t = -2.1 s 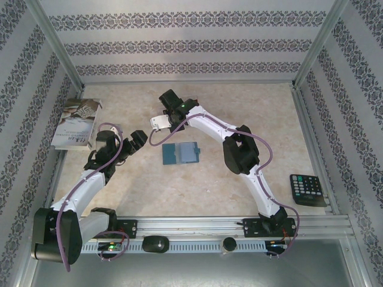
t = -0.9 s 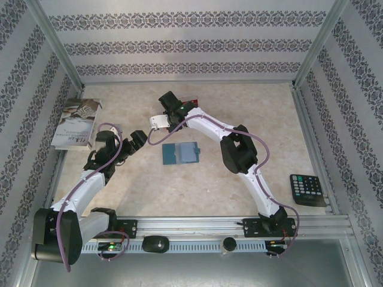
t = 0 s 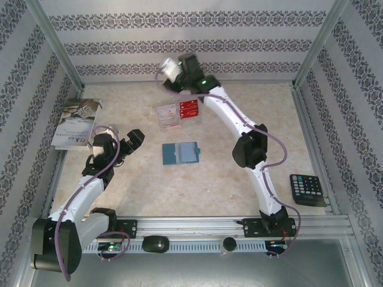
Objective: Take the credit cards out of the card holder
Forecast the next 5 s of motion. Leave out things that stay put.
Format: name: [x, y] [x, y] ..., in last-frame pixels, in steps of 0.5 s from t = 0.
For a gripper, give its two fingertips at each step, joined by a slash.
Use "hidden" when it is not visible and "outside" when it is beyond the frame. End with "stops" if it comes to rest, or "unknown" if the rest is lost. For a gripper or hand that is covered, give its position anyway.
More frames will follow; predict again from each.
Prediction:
red VIP card: [189, 105] [189, 105] [189, 105] [188, 108] [183, 119] [180, 124] [177, 129] stops
red VIP card: [189, 112] [189, 112] [189, 113] [189, 116] [185, 127] [182, 133] [179, 138] stops
clear acrylic card stand: [178, 113] [178, 113] [179, 113] [179, 118] [174, 127] [170, 130] [167, 134] stops
pale pink card: [167, 111] [167, 111] [167, 111] [167, 115] [162, 123] [160, 126] [157, 128] stops
teal card wallet: [181, 153] [181, 153] [181, 153] [181, 153] [181, 154] [180, 158] [180, 162] stops
robot's left gripper: [129, 144]/[142, 133] [136, 113]/[146, 103] [149, 91]/[159, 86] [160, 101]/[170, 99] [158, 106]/[169, 103] [148, 91]/[163, 85] [133, 131]/[147, 123] [132, 141]/[145, 133] stops
robot's right gripper: [166, 83]/[170, 77] [211, 77]/[212, 77] [194, 82]/[195, 82] [194, 98]/[194, 98] [192, 110]/[193, 110] [192, 112]/[196, 112] [176, 122]/[179, 118] [178, 125]/[180, 121] [180, 128]/[182, 124] stops

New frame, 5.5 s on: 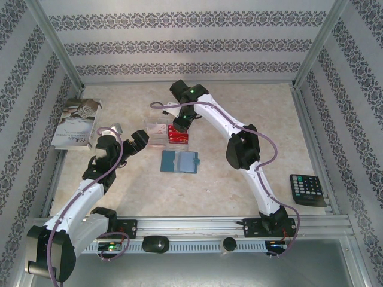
red VIP card: [177, 130] [177, 129] [177, 125] [177, 124] [176, 129] [177, 133] [177, 136] [175, 139] stops
robot's right gripper: [180, 130]/[182, 126] [180, 127]/[181, 126] [180, 127]/[180, 127] [181, 119]/[181, 119] [179, 130]/[179, 130] [181, 132]/[181, 132] [182, 132]/[182, 132] [178, 130]/[180, 125] [177, 130]/[181, 126] [178, 134]/[183, 132] [178, 136]/[184, 135]

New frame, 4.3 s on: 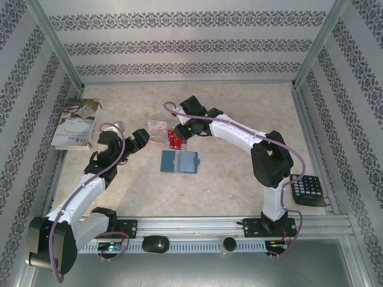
robot's left gripper: [134, 140]/[146, 132] [133, 141]/[147, 134] [131, 140]/[145, 133] [131, 140]/[145, 133] [131, 140]/[145, 133] [134, 141]/[145, 136] [132, 141]/[145, 135] [126, 142]/[141, 134] stops
robot's right gripper: [178, 133]/[183, 131] [177, 136]/[182, 135] [179, 139]/[184, 138] [177, 137]/[182, 136] [171, 138]/[176, 137] [169, 139]/[174, 138] [167, 127]/[172, 123] [166, 132]/[171, 128] stops

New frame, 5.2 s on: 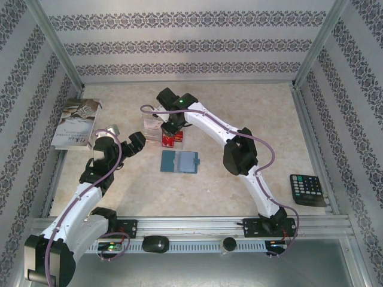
red VIP card: [168, 138] [168, 138] [168, 138] [168, 138] [168, 138] [168, 138] [168, 138] [167, 139] [167, 138] [167, 135] [166, 118]
robot's left gripper: [126, 143]/[142, 135] [126, 143]/[142, 135] [126, 143]/[142, 135] [126, 143]/[142, 135] [126, 143]/[142, 136] [126, 143]/[142, 136] [126, 143]/[142, 136] [126, 143]/[142, 136] [126, 143]/[142, 136] [129, 142]/[144, 135] [142, 127]/[148, 125]
robot's right gripper: [169, 133]/[173, 129] [169, 134]/[172, 131] [169, 135]/[172, 131] [168, 137]/[171, 134] [168, 134]/[173, 129] [170, 134]/[174, 129] [168, 136]/[172, 131] [168, 137]/[171, 133] [167, 140]/[170, 137] [168, 136]/[168, 136] [175, 116]/[176, 116]

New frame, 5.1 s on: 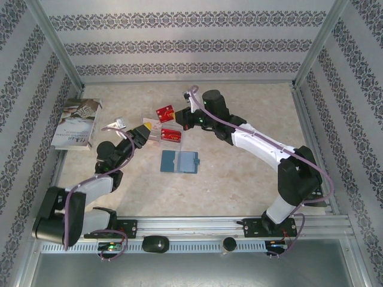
red VIP card: [166, 114] [156, 111] [159, 115] [163, 119] [166, 123] [170, 130] stops
robot's left gripper: [146, 124]/[150, 124] [146, 115]/[149, 117] [144, 113]/[145, 115] [146, 115]/[146, 115] [164, 118]/[164, 118] [168, 126]/[168, 126] [167, 123]/[168, 127] [137, 118]/[150, 121] [131, 128]/[147, 127] stops
robot's right gripper: [173, 115]/[173, 115] [166, 114]/[166, 114] [165, 117]/[165, 117] [170, 115]/[171, 115] [188, 115]/[190, 113] [174, 128]/[174, 125] [173, 132]/[173, 132] stops

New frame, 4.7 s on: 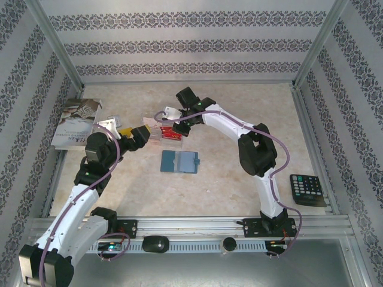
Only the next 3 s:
robot's left gripper: [132, 129]/[148, 126] [132, 129]/[147, 126] [132, 128]/[147, 126] [112, 121]/[132, 114] [99, 135]/[120, 130] [108, 142]/[129, 139] [109, 135]/[129, 133]
robot's right gripper: [175, 130]/[175, 129] [175, 132]/[176, 131] [176, 133]/[178, 128] [186, 113]/[201, 102] [206, 106]/[225, 101] [228, 110]/[250, 111] [251, 130]/[272, 132]

